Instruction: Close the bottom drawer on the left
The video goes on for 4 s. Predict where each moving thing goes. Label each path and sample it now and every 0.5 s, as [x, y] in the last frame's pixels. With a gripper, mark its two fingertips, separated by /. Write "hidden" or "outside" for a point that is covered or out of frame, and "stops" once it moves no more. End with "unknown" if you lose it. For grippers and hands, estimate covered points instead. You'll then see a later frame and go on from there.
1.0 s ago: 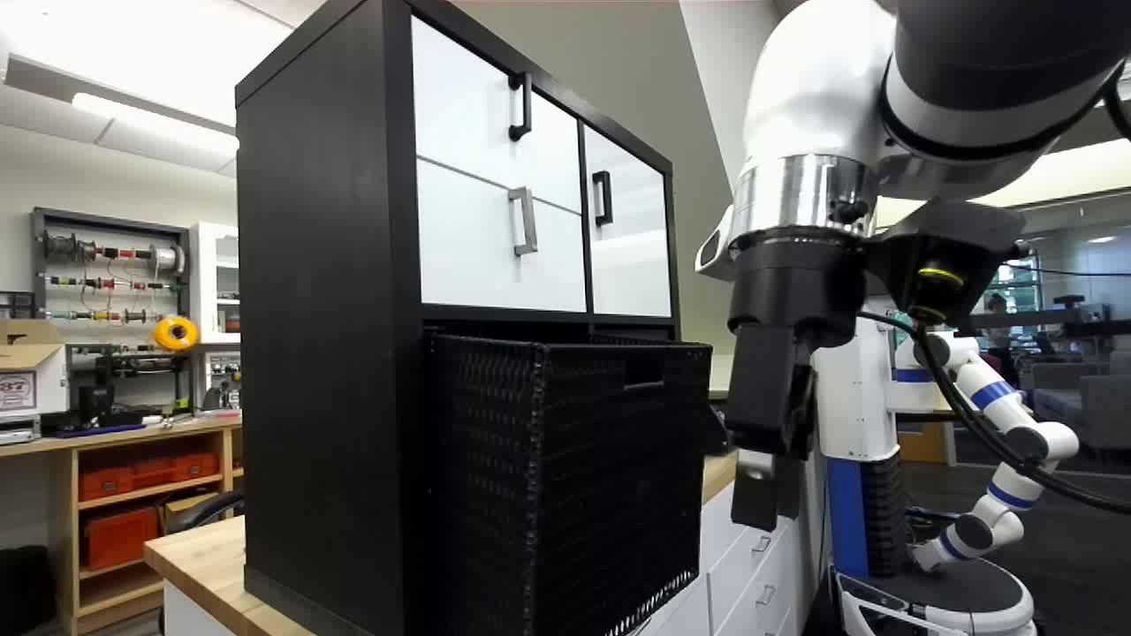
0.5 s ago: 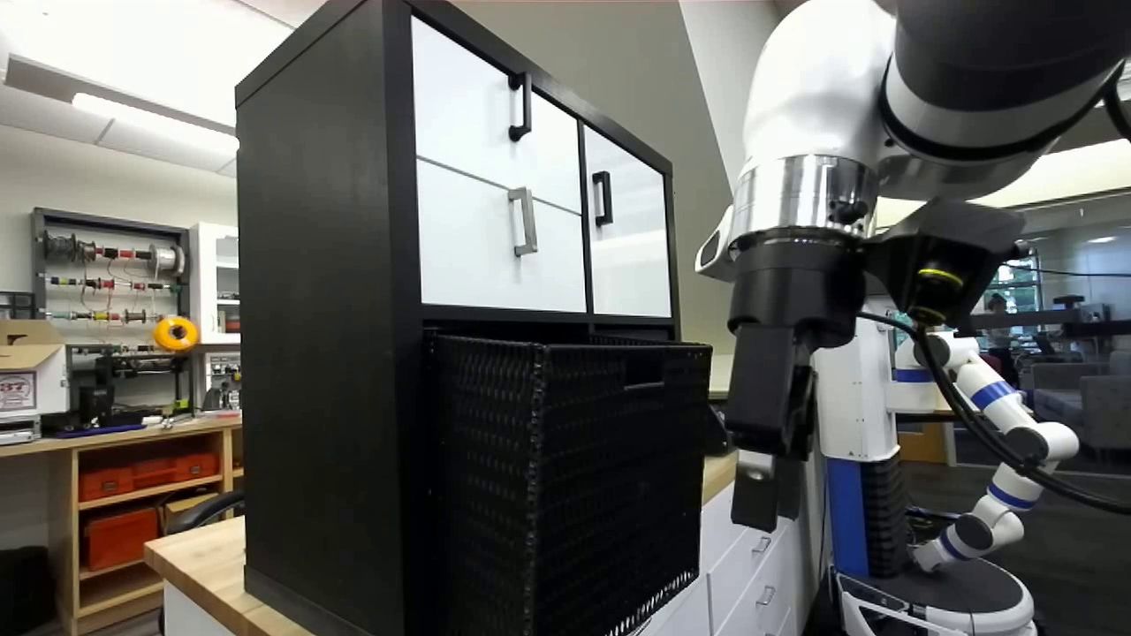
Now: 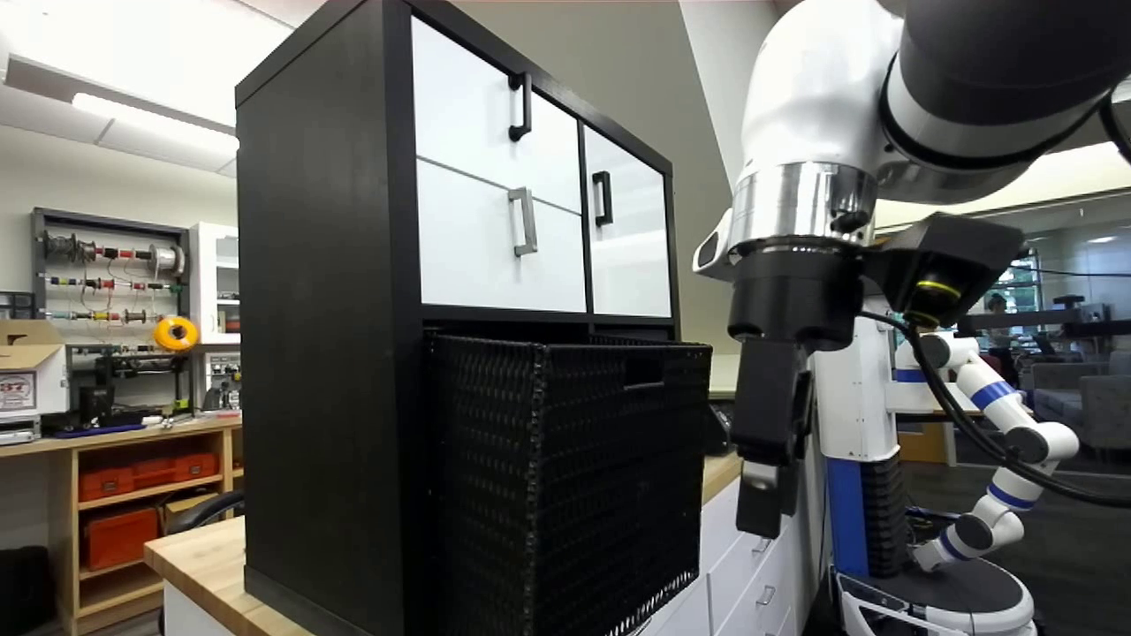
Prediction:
black woven basket drawer: [567, 479] [567, 479] [564, 477] [558, 475] [553, 473] [541, 471] [529, 468] [519, 466] [518, 466]
robot gripper: [758, 534]/[785, 514] [730, 515]/[744, 507] [696, 498]/[704, 495] [658, 481]/[666, 479] [620, 465]/[627, 463] [587, 463]/[595, 462] [555, 461]/[562, 460] [529, 466]/[536, 466] [532, 499]/[539, 497]

